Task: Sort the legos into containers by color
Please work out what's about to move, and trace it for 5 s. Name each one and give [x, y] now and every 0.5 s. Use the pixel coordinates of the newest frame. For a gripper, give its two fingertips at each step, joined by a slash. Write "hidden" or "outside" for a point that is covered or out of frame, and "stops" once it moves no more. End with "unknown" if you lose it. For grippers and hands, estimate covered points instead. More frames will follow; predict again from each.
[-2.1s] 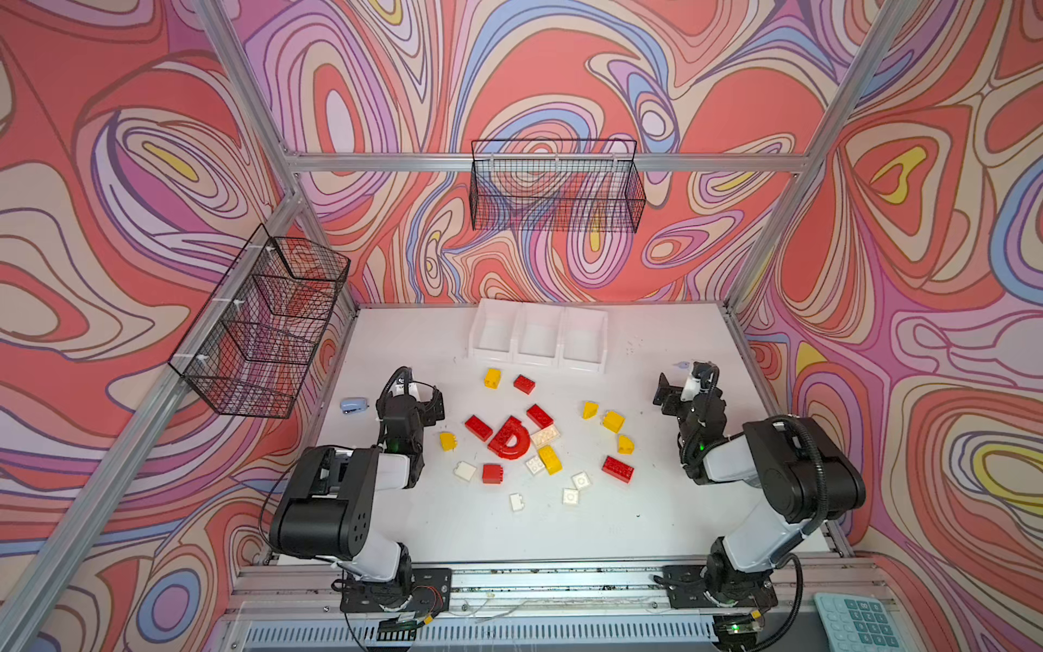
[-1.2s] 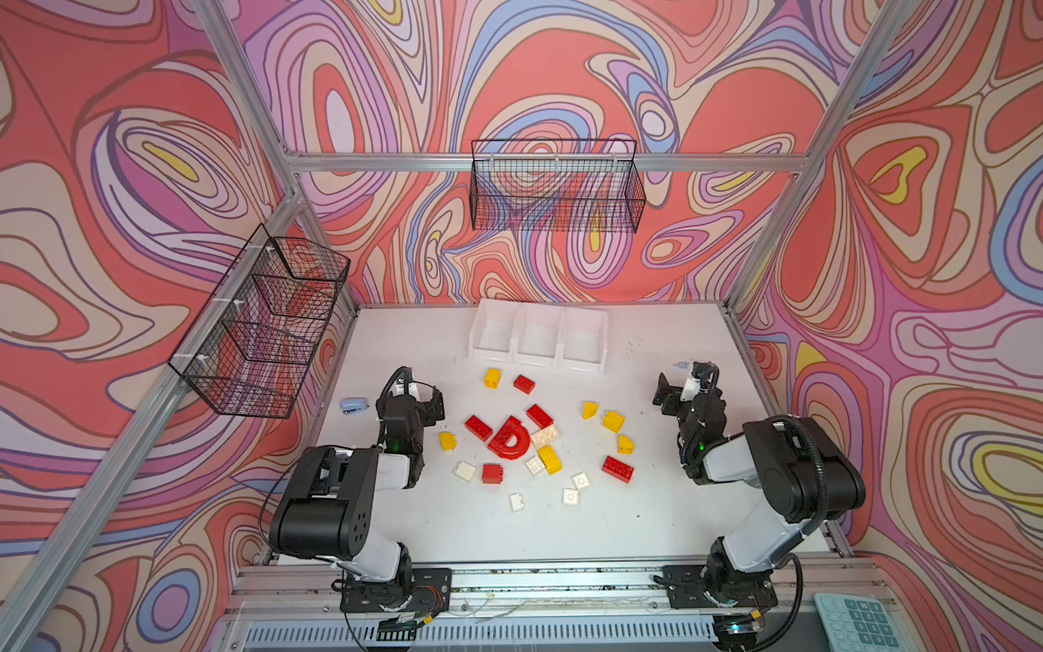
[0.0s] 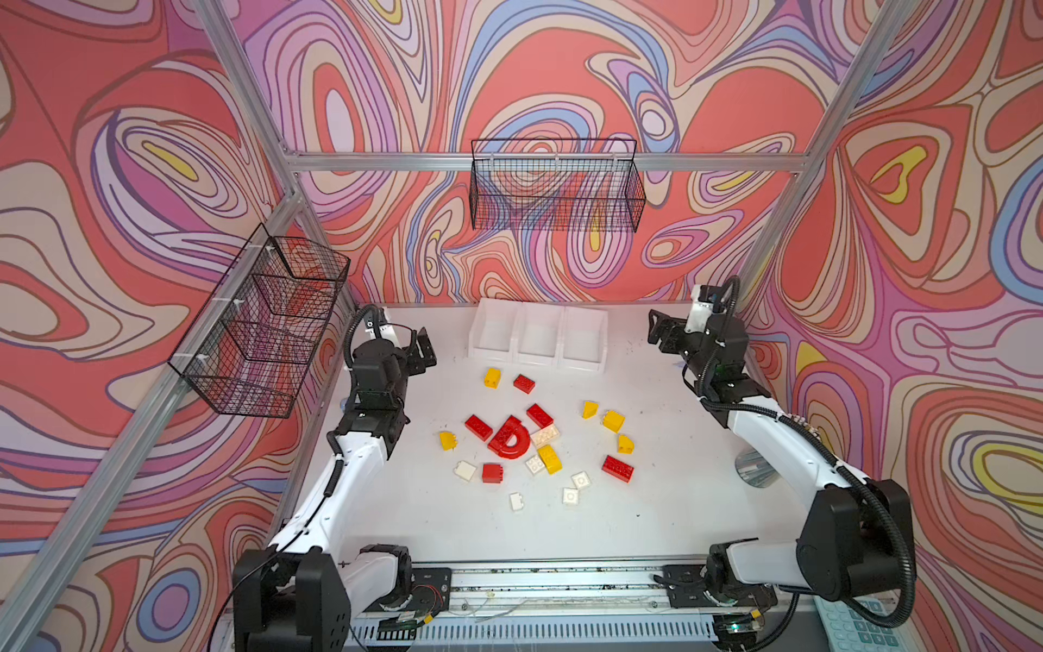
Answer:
robot's left gripper: [381, 340]/[424, 331] [418, 370]/[461, 365] [431, 387]/[474, 387] [433, 388]/[476, 388] [433, 388]/[476, 389] [434, 388]/[476, 389] [434, 388]/[477, 389] [435, 388]/[477, 389] stops
robot's right gripper: [649, 313]/[685, 317] [581, 367]/[611, 359] [580, 412]/[605, 404] [579, 415]/[602, 407] [580, 410]/[593, 406] [582, 409]/[594, 405] [575, 369]/[588, 365] [565, 344]/[577, 341] [574, 344]/[586, 341] stops

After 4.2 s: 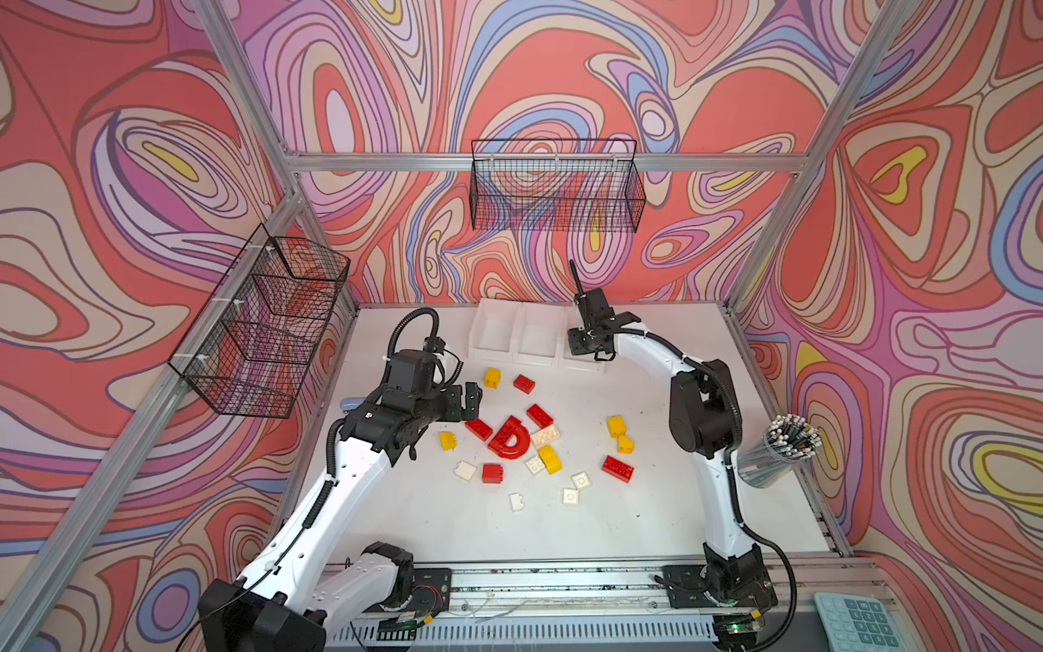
robot's left gripper: [438, 393]/[480, 394] [439, 394]/[480, 395] [442, 394]/[483, 395] [456, 391]/[492, 394] [454, 426]/[485, 429] [460, 430]/[488, 430] [462, 432]/[492, 424] [467, 437]/[495, 428] [474, 424]/[497, 417] [469, 430]/[483, 428] [470, 420]/[478, 419]
robot's right gripper: [574, 344]/[586, 342] [570, 340]/[589, 337] [574, 327]/[594, 324] [575, 342]/[596, 337] [568, 407]/[587, 399] stops

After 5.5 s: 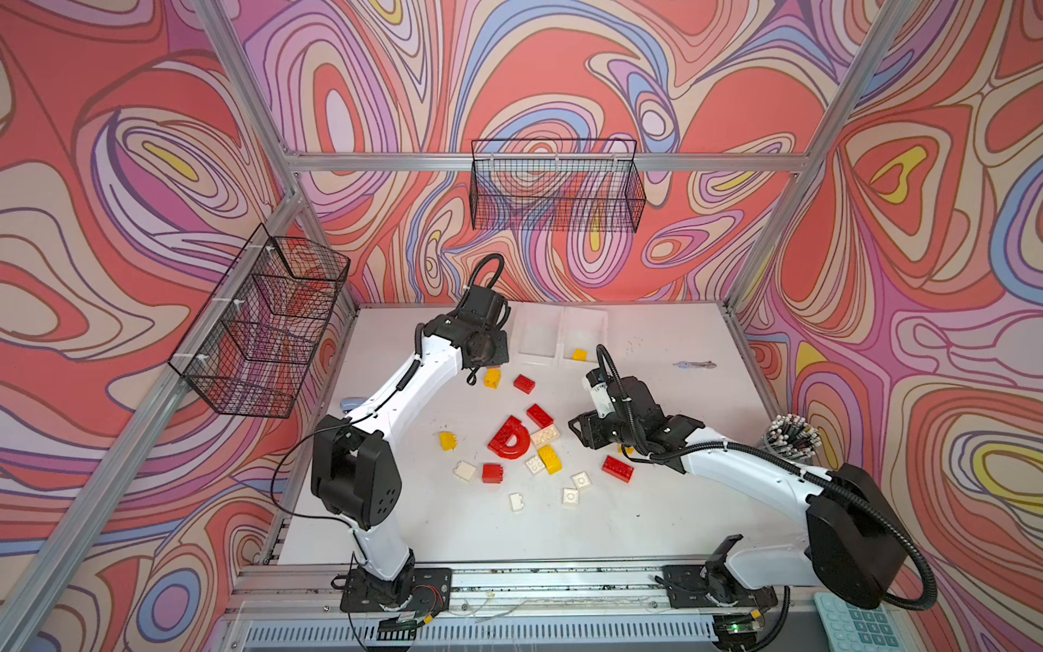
robot's left gripper: [489, 355]/[499, 354] [532, 329]/[541, 329] [548, 335]/[556, 334] [546, 331]/[555, 330] [540, 329]/[558, 328] [523, 296]/[546, 295] [482, 345]/[507, 345] [439, 391]/[468, 394] [432, 407]/[461, 409] stops
robot's right gripper: [570, 425]/[587, 418] [573, 432]/[590, 425] [570, 439]/[587, 432] [566, 439]/[583, 432] [566, 439]/[583, 432] [565, 427]/[584, 418] [548, 449]/[578, 432] [536, 451]/[566, 432] [535, 450]/[560, 434] stops

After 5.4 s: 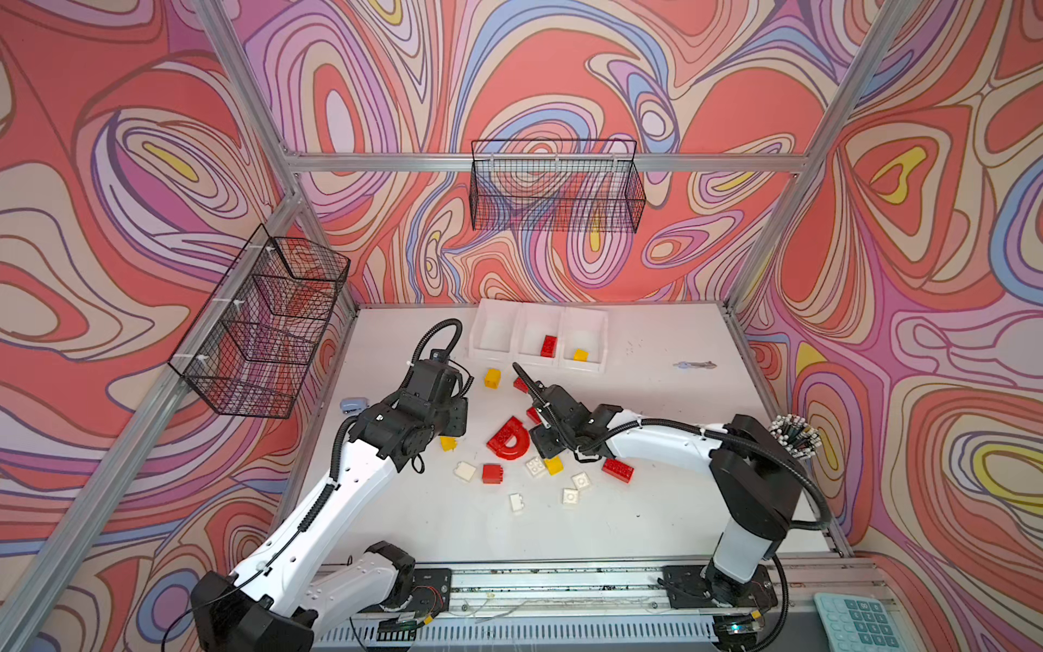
robot's left gripper: [433, 406]/[462, 409] [429, 405]/[459, 406] [419, 422]/[450, 423] [426, 425]/[456, 427] [429, 426]/[459, 429] [430, 427]/[460, 430] [430, 427]/[460, 430] [427, 421]/[459, 424] [438, 420]/[468, 423] [450, 423]/[478, 425] [466, 402]/[494, 403]
robot's right gripper: [534, 439]/[555, 427] [501, 404]/[523, 392] [481, 371]/[502, 362] [478, 342]/[498, 335] [478, 336]/[497, 328] [483, 327]/[506, 318] [484, 331]/[510, 320] [498, 304]/[526, 293] [534, 337]/[561, 325] [557, 391]/[582, 380] [550, 402]/[574, 392]

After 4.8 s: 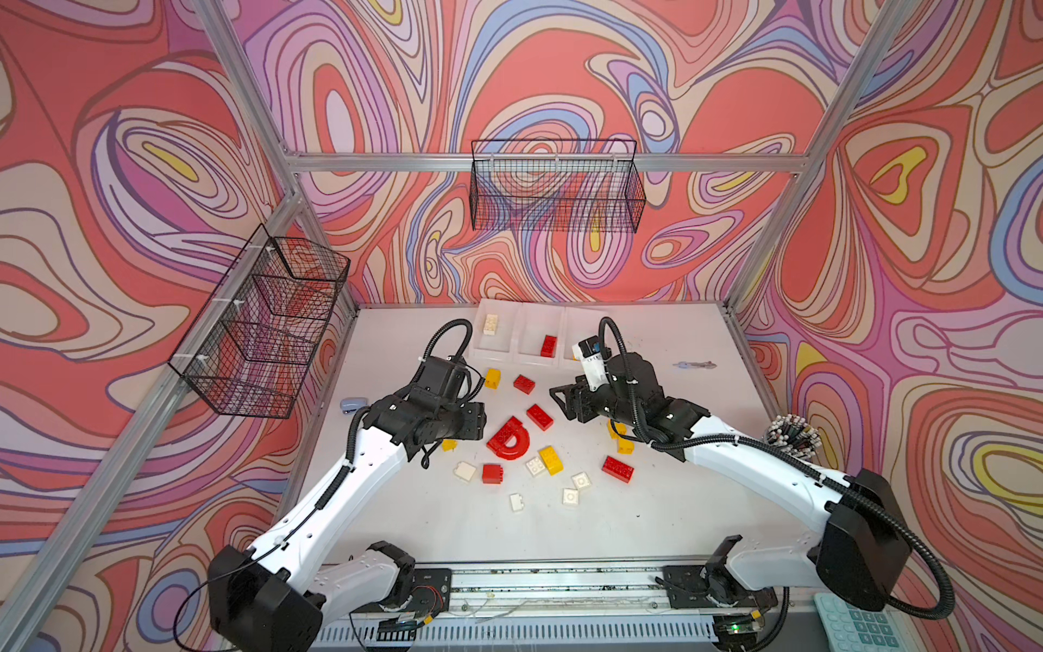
chunky yellow lego: [491, 378] hidden hidden hidden [492, 378] [494, 378] hidden [562, 331] [583, 330] stops
robot's left gripper: [456, 418]/[484, 419] [474, 389]/[499, 391] [481, 380]/[503, 382] [481, 384]/[501, 386] [488, 381]/[499, 382] [491, 379]/[501, 380] [513, 353]/[523, 354] [555, 338]/[565, 337] [578, 337]/[587, 336] [583, 333]/[594, 330] [576, 333]/[594, 328]
robot's right gripper: [551, 392]/[575, 381] [554, 414]/[578, 403] [556, 420]/[580, 408] [555, 417]/[578, 405] [553, 419]/[576, 408] [553, 419]/[576, 408] [575, 406]/[599, 402] [592, 399]/[617, 395] stops

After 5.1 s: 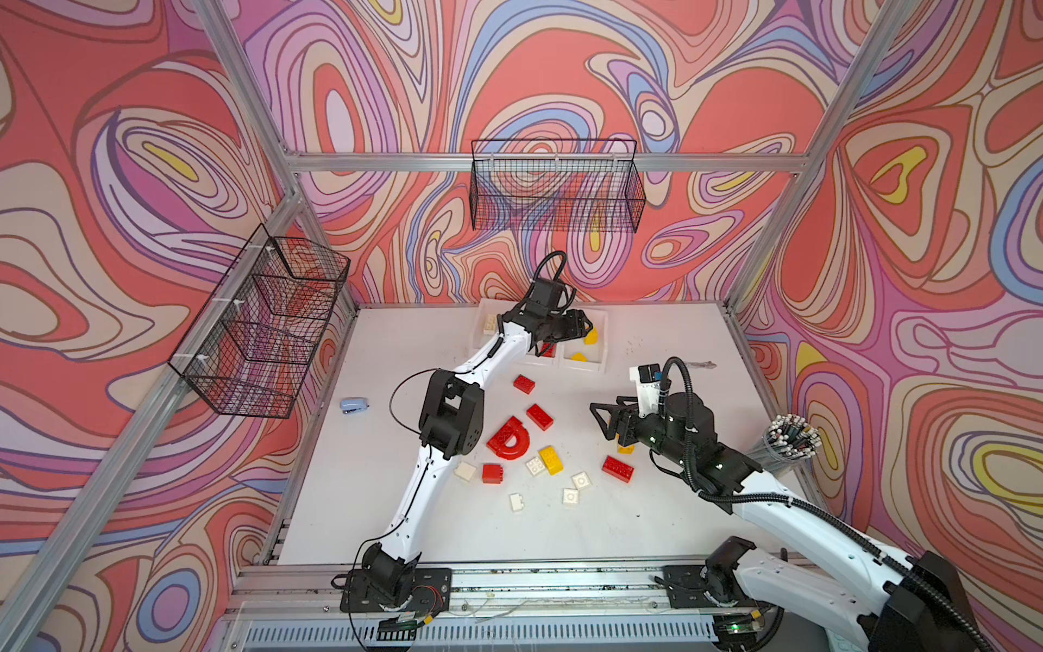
long red lego brick: [539, 416] [539, 416] [539, 416] [539, 416] [539, 416] [539, 416] [538, 416] [534, 394] [529, 354] [529, 327] [533, 323]
robot's left gripper: [573, 330]/[592, 326] [548, 279]/[570, 276] [494, 338]/[520, 340] [454, 403]/[481, 408] stops
robot's right gripper: [591, 406]/[616, 400] [582, 405]/[606, 399] [566, 412]/[590, 403] [549, 426]/[573, 413] [536, 426]/[558, 413] [534, 429]/[550, 419] [538, 428]/[546, 423] [530, 406]/[539, 401] [523, 366]/[531, 363] [527, 335]/[536, 333] [535, 331]/[544, 330]

